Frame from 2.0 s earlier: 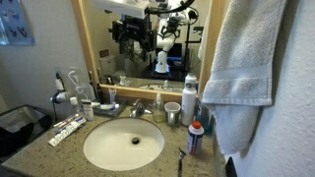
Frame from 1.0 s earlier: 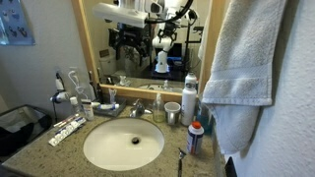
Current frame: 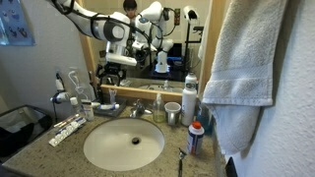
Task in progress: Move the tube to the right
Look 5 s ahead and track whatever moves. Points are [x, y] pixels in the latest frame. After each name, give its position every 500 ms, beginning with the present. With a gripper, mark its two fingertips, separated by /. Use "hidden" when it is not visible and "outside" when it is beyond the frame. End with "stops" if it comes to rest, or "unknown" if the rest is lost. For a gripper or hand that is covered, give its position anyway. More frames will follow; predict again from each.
small white tube: [88, 110] [88, 110] [88, 110] [88, 110] [88, 110] [88, 111] [92, 109] [96, 107] [100, 104] [104, 97] [112, 96]
silver blister pack: [64, 134] [64, 134] [64, 134] [64, 134] [64, 134] [64, 134] [62, 135] [60, 137] [58, 139] stops
gripper: [118, 86]/[102, 85] [106, 88]/[92, 89] [98, 89]/[85, 91] [92, 96]/[80, 98] [91, 101]/[79, 103] [88, 106]/[80, 108] [86, 106]/[84, 107] [92, 103]/[92, 103] [102, 97]/[102, 97] [105, 89]/[105, 89] [114, 88]/[113, 88]

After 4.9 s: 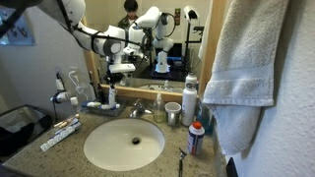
small white tube: [112, 95] [113, 97] [114, 99] [115, 100] [116, 101] [117, 100] [118, 100] [121, 100] stops
gripper: [113, 88]/[113, 88] [116, 91]/[116, 91] [117, 93]/[117, 93] [117, 95]/[116, 95] [117, 94]/[117, 94] [118, 94]/[117, 94] [122, 95]/[113, 97] [124, 93]/[111, 96] [123, 89]/[109, 92] [126, 81]/[110, 82] [130, 71]/[114, 71]

